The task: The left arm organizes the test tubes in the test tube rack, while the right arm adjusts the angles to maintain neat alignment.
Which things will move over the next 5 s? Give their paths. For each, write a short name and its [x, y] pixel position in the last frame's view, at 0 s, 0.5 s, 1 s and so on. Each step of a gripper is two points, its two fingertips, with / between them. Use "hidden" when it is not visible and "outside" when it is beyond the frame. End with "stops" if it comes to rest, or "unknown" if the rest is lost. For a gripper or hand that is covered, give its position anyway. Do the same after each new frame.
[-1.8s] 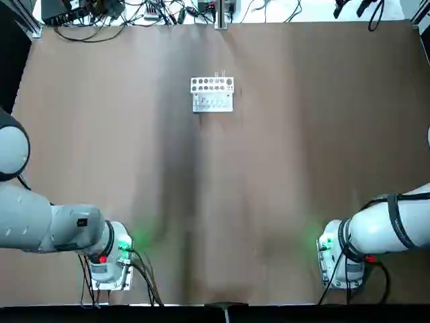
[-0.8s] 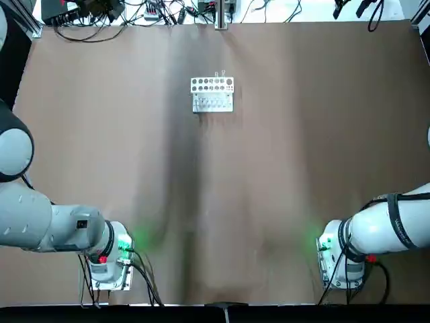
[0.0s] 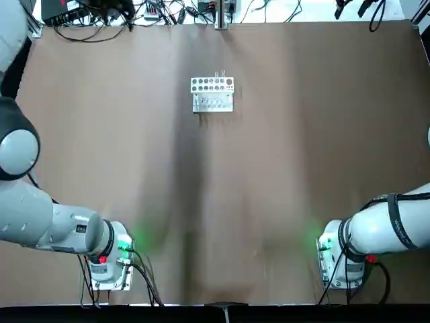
left gripper: [107, 28]/[131, 30] [146, 45]/[170, 46] [182, 61]/[205, 61] [195, 71]/[218, 71] [208, 82]/[230, 81] [206, 79]/[226, 77] [206, 78]/[223, 76] [207, 82]/[222, 81] [206, 85]/[219, 85] [206, 89]/[217, 88] [206, 90]/[215, 90]

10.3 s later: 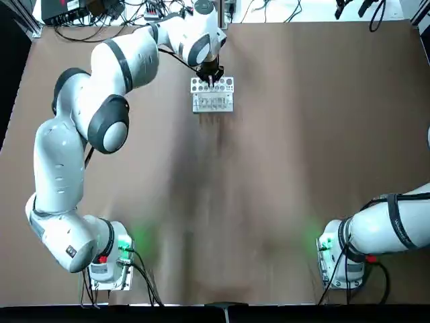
clear test tube: [212, 91] [212, 88] [212, 85] [211, 82] [210, 77] [210, 73] [209, 70] [208, 66] stops
left gripper: [209, 87]/[214, 87] [209, 84]/[214, 84] [209, 81]/[214, 81] [208, 79]/[213, 79] [208, 75]/[213, 75] [207, 71]/[212, 71] [206, 68]/[212, 68] [206, 65]/[211, 64] stops

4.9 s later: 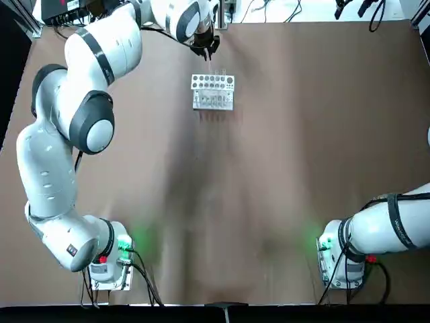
clear test tube: [208, 63] [208, 64] [209, 66] [210, 68] [211, 72] [212, 83] stops
left gripper: [206, 61]/[211, 61] [206, 63]/[210, 62] [206, 64]/[211, 63] [207, 65]/[212, 65] [207, 67]/[213, 66] [204, 65]/[215, 63] [190, 48]/[210, 46] [135, 21]/[158, 19] [94, 21]/[117, 20] stops
right gripper: [337, 19]/[361, 18] [337, 19]/[361, 18] [337, 19]/[361, 18] [337, 19]/[361, 18] [337, 19]/[361, 18] [337, 19]/[361, 18] [336, 19]/[359, 18] [318, 24]/[339, 23] [278, 56]/[296, 51] [238, 82]/[254, 76] [236, 75]/[239, 69]

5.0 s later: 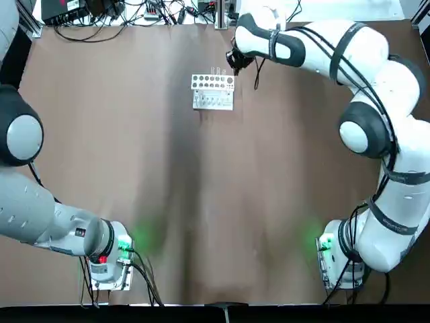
right gripper: [236, 75]/[239, 69] [229, 78]/[231, 71] [226, 78]/[229, 71] [224, 78]/[227, 72] [223, 78]/[225, 72] [222, 79]/[223, 74] [220, 80]/[221, 74] [218, 78]/[220, 73] [217, 78]/[219, 74] [219, 79]/[220, 75] [233, 74]/[235, 70]

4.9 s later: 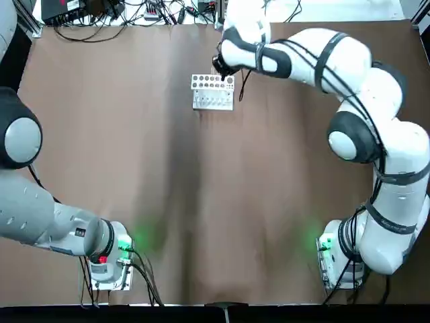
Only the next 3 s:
right gripper: [222, 81]/[224, 77] [262, 55]/[265, 51] [302, 34]/[308, 32] [332, 28]/[344, 27] [336, 30]/[355, 26] [338, 31]/[363, 26] [338, 31]/[363, 26]

